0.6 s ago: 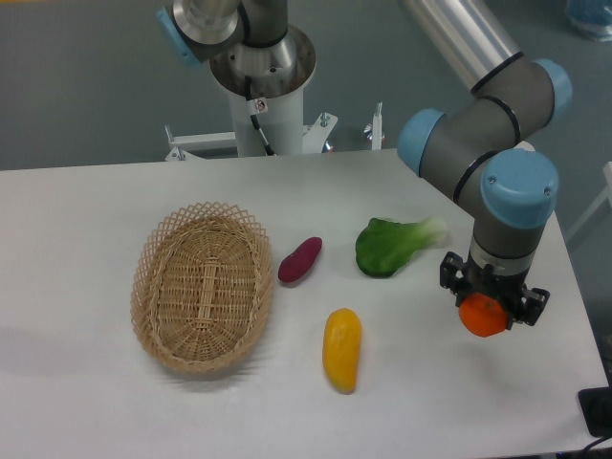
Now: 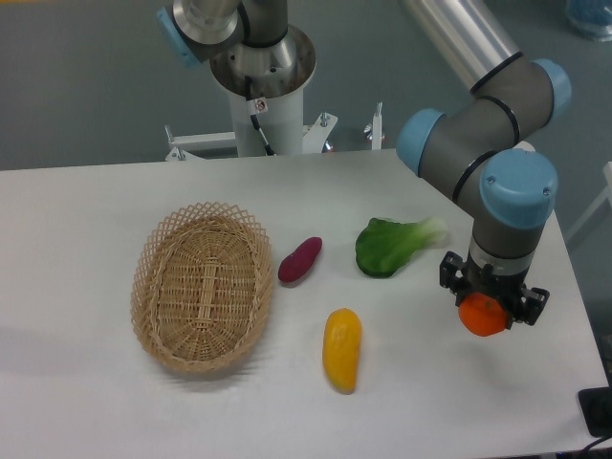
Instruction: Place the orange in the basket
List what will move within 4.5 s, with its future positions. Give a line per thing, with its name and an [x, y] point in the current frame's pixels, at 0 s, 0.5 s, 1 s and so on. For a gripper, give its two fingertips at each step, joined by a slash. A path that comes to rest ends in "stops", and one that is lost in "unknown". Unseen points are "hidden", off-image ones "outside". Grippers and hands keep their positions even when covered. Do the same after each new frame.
orange: [483, 314] [438, 319] [392, 325] [317, 331] [251, 321] [208, 298] stops
gripper: [507, 322]/[461, 302] [501, 323]/[456, 303] [454, 333]/[410, 315] [334, 339]/[295, 319] [251, 341]/[216, 318] [224, 307]/[194, 283] [223, 311]/[189, 283] [222, 316]/[186, 286] [280, 319]/[235, 294] [380, 303]/[327, 288]

